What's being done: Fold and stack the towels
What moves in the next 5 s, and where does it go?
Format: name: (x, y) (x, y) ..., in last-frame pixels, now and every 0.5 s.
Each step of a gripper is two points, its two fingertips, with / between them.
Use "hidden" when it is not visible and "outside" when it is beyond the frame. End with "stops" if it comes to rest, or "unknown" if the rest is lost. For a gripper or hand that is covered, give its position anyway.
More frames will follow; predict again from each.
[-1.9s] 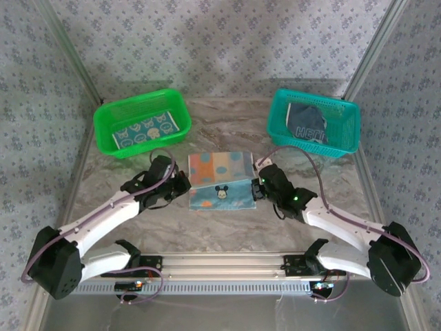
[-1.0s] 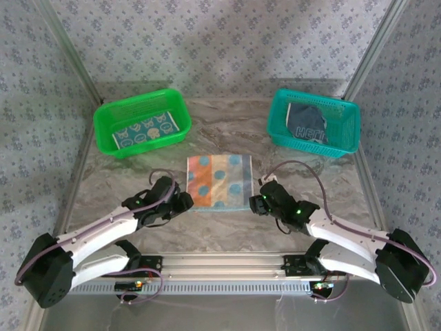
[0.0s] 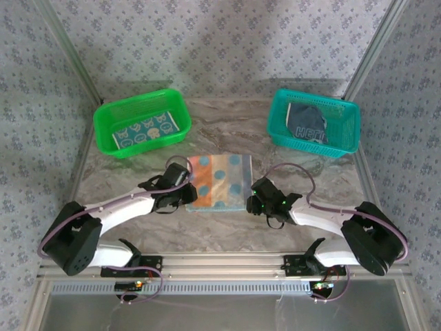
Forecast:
striped polka-dot towel: (220, 183) (221, 184) (221, 187) (221, 196) (220, 203) stops
robot's left gripper: (191, 196)/(195, 195) (194, 194)/(198, 193) (204, 197)/(204, 197) (199, 217)/(199, 217) (191, 185)/(191, 185) (191, 178)/(191, 178) (188, 178)/(188, 178) (183, 173)/(191, 171) (184, 177)/(192, 174) stops
robot's right gripper: (250, 205)/(258, 205) (253, 206)/(262, 206) (246, 202)/(247, 202) (242, 221)/(243, 221) (245, 197)/(246, 197) (249, 177)/(250, 177) (251, 175)/(251, 175) (247, 167)/(254, 167) stops

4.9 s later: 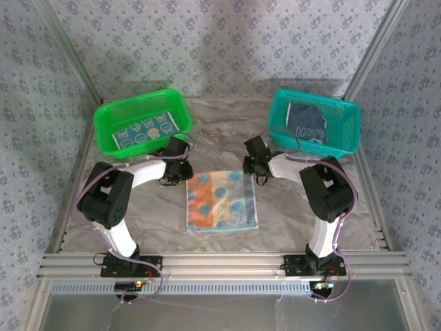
striped polka-dot towel: (222, 201) (222, 201) (221, 200) (224, 194) (225, 193) (225, 196) (225, 200) stops
robot's left gripper: (185, 176)/(190, 175) (185, 176)/(190, 175) (188, 175)/(189, 174) (193, 170)/(193, 170) (189, 165)/(190, 165) (190, 174)/(190, 174) (181, 196)/(192, 195) (189, 197)/(194, 196) (189, 199)/(194, 198) (190, 201)/(190, 201) (190, 195)/(190, 195)
robot's right gripper: (248, 167)/(253, 168) (247, 168)/(252, 169) (250, 169)/(251, 169) (252, 164)/(252, 164) (256, 162)/(257, 162) (257, 171)/(257, 171) (257, 192)/(265, 192) (253, 192)/(260, 192) (253, 194)/(260, 195) (255, 197)/(259, 197) (257, 193)/(257, 193)

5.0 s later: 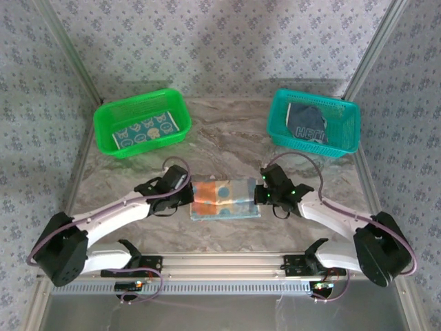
striped polka-dot towel: (225, 200) (224, 202) (223, 204) (224, 205) (225, 205) (225, 205) (225, 205) (226, 205) (223, 203) (204, 199) (166, 171)
robot's left gripper: (190, 195)/(190, 195) (187, 196)/(187, 196) (187, 213)/(187, 213) (181, 222)/(191, 219) (186, 208)/(197, 204) (192, 209)/(202, 206) (187, 210)/(198, 206) (190, 211)/(201, 207) (194, 207)/(194, 207) (180, 188)/(180, 188) (153, 148)/(153, 148)
robot's right gripper: (257, 194)/(258, 194) (257, 197)/(257, 197) (260, 207)/(260, 207) (259, 211)/(265, 211) (251, 203)/(258, 202) (248, 203)/(255, 202) (248, 203)/(255, 202) (248, 203)/(255, 202) (248, 198)/(265, 197) (254, 194)/(276, 194) (255, 195)/(277, 195)

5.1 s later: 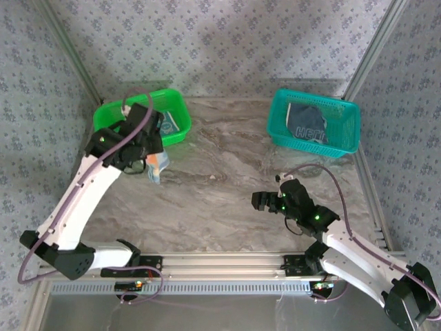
striped polka-dot towel: (157, 164) (153, 121) (158, 108) (173, 106) (175, 107) (173, 108) (169, 109) (158, 116) (152, 124) (146, 129) (144, 131)
robot's left gripper: (148, 141)/(148, 141) (131, 101)/(131, 101) (142, 82)/(142, 82) (169, 85)/(169, 85) (173, 81)/(173, 80) (174, 84)/(174, 84) (158, 97)/(158, 96) (138, 105)/(139, 105) (130, 116)/(130, 116) (122, 130)/(135, 123) (109, 121)/(131, 113)

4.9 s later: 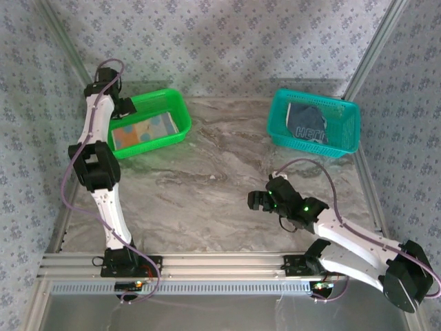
blue HELLO towel: (307, 123) (307, 123) (307, 123) (307, 123) (307, 123) (308, 124) (293, 118) (252, 127) (229, 186) (231, 192) (231, 192)
robot's left gripper: (106, 122)/(128, 113) (150, 125)/(174, 117) (176, 169)/(199, 165) (188, 178)/(212, 175) (182, 179)/(207, 175) (179, 179)/(203, 175) (173, 181)/(198, 176) (163, 178)/(188, 173) (160, 190)/(185, 186) (184, 195)/(203, 193) (214, 197)/(216, 197)
robot's right gripper: (252, 197)/(276, 198) (263, 187)/(287, 191) (291, 141)/(311, 151) (301, 115)/(317, 125) (304, 121)/(321, 131) (313, 133)/(313, 133) (315, 96)/(316, 96) (251, 113)/(251, 113) (236, 180)/(252, 176) (260, 189)/(273, 189) (267, 193)/(275, 193)

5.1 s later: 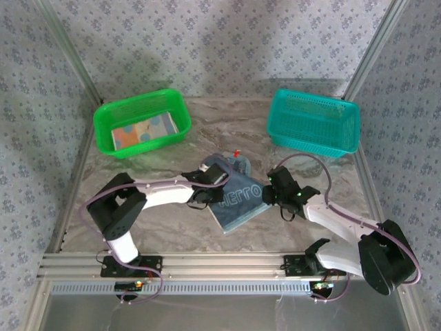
blue HELLO towel: (231, 192) (221, 183) (219, 181) (219, 181) (219, 181) (219, 181) (219, 178) (220, 169) (220, 156) (221, 143) (222, 138)
robot's left gripper: (214, 195)/(216, 195) (197, 177)/(199, 177) (186, 202)/(193, 202) (185, 211)/(193, 209) (187, 213)/(190, 212) (187, 213)/(190, 212) (191, 211)/(191, 211) (190, 163)/(190, 163) (179, 101)/(179, 101) (175, 84)/(176, 84) (165, 103)/(165, 103)
robot's right gripper: (266, 193)/(273, 193) (256, 200)/(262, 199) (246, 200)/(250, 200) (251, 203)/(256, 203) (251, 206)/(259, 206) (249, 208)/(256, 208) (251, 208)/(251, 208) (248, 165)/(249, 165) (255, 101)/(256, 101) (262, 79)/(263, 79) (266, 97)/(267, 96)

